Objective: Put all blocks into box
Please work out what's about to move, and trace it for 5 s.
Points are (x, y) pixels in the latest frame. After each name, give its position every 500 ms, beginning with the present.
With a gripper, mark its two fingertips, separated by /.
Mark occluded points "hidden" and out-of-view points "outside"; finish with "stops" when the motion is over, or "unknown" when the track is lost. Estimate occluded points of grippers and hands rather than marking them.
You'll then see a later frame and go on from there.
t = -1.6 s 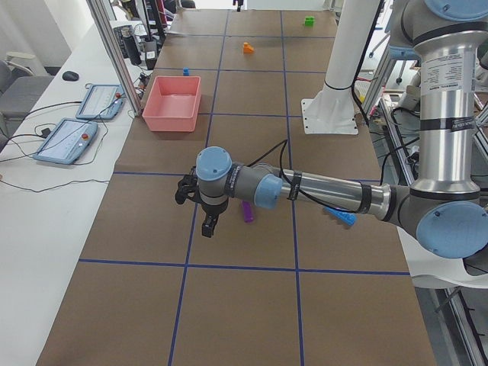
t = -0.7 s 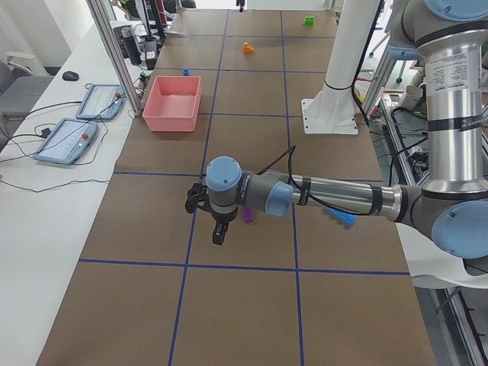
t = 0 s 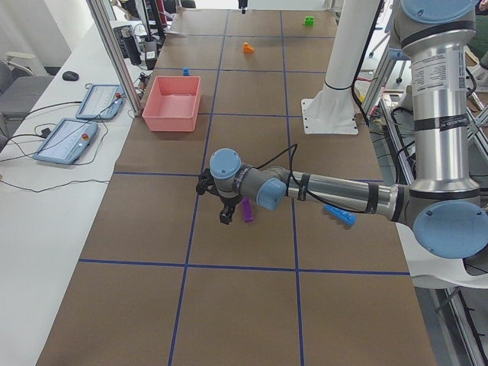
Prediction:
purple block: (247, 210) (247, 210) (247, 210) (247, 210) (247, 210) (247, 210) (243, 176) (229, 137) (205, 102) (188, 97) (181, 103)
robot's left gripper: (229, 219)/(239, 198) (231, 206)/(246, 191) (234, 207)/(251, 196) (233, 207)/(250, 197) (237, 208)/(254, 198) (239, 210)/(254, 201) (241, 186)/(246, 181) (222, 130)/(224, 124) (199, 100)/(200, 95) (182, 100)/(183, 95) (174, 101)/(174, 96)

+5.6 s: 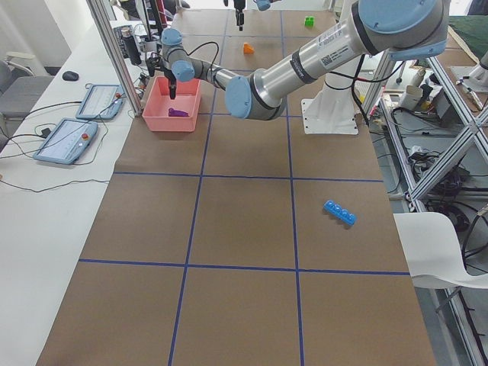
orange block: (248, 48) (248, 48) (249, 48) (250, 48) (252, 47) (230, 51) (199, 60) (188, 77) (185, 98) (185, 102) (185, 102)
robot's left gripper: (173, 99)/(173, 85) (175, 97)/(174, 84) (177, 94)/(176, 80) (185, 95)/(184, 81) (193, 104)/(192, 89) (210, 133)/(211, 117) (233, 170)/(238, 153) (254, 199)/(262, 181) (279, 201)/(286, 183) (301, 207)/(310, 191) (317, 211)/(327, 196)
robot's right gripper: (241, 32)/(239, 27) (243, 47)/(242, 40) (243, 53)/(242, 45) (245, 53)/(245, 50) (249, 51)/(249, 49) (228, 52)/(228, 49) (193, 60)/(195, 57) (173, 77)/(177, 75) (174, 88)/(179, 85) (171, 87)/(181, 81) (168, 78)/(177, 72)

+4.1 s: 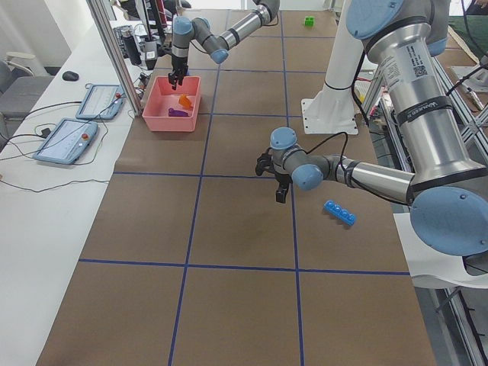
long blue studded block: (339, 213) hidden hidden hidden hidden hidden (327, 196) (298, 169) (269, 142) (239, 115) (211, 105)
robot's left gripper: (282, 201)/(289, 184) (304, 208)/(313, 192) (320, 212)/(330, 197) (333, 214)/(341, 199) (335, 215)/(342, 204) (335, 212)/(338, 206) (324, 199)/(327, 193) (301, 177)/(304, 171) (272, 149)/(274, 142) (237, 118)/(239, 112) (203, 94)/(205, 89)
robot's right gripper: (175, 89)/(180, 85) (171, 86)/(180, 80) (169, 76)/(178, 70) (176, 65)/(184, 59) (182, 64)/(188, 58) (187, 65)/(193, 58) (190, 68)/(195, 60) (188, 74)/(192, 66) (184, 77)/(189, 68) (186, 78)/(189, 71) (182, 70)/(184, 67)

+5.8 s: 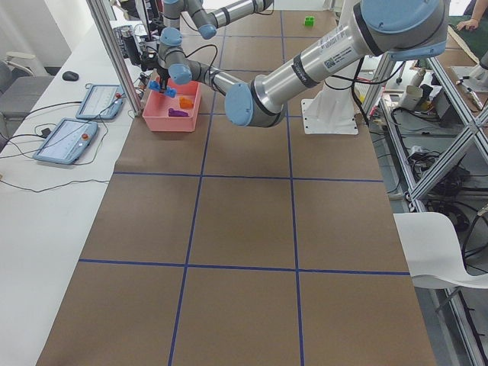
robot's left gripper: (162, 93)/(162, 87) (152, 95)/(153, 81) (148, 94)/(148, 76) (155, 106)/(155, 87) (168, 120)/(170, 101) (193, 136)/(196, 118) (217, 146)/(220, 131) (220, 147)/(223, 131) (220, 144)/(223, 129) stops
robot's right gripper: (171, 63)/(174, 60) (174, 71)/(177, 68) (174, 79)/(178, 76) (183, 61)/(191, 56) (220, 34)/(224, 29) (256, 27)/(257, 20) (282, 24)/(282, 17) (305, 22)/(305, 16) (307, 24)/(308, 19) (306, 27)/(307, 21) (310, 26)/(311, 22)

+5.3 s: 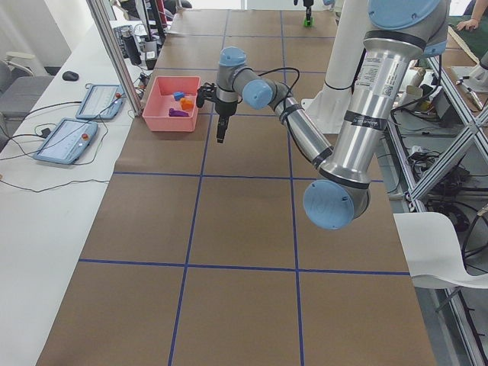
green block: (309, 21) (285, 27) (256, 40) (222, 58) (189, 75) (179, 88) (181, 100) (182, 107) stops
robot's left gripper: (220, 142)/(224, 127) (220, 143)/(224, 128) (221, 144)/(225, 129) (223, 147)/(227, 132) (232, 151)/(235, 135) (235, 152)/(239, 136) (239, 157)/(245, 141) (224, 178)/(233, 159) (206, 212)/(217, 190) (205, 219)/(214, 197) (207, 227)/(215, 204)
robot's right gripper: (309, 27)/(310, 24) (295, 30)/(296, 29) (244, 37)/(246, 36) (204, 49)/(206, 47) (182, 79)/(184, 76) (177, 90)/(181, 84) (199, 62)/(204, 54) (227, 28)/(228, 21) (243, 10)/(243, 5) stops

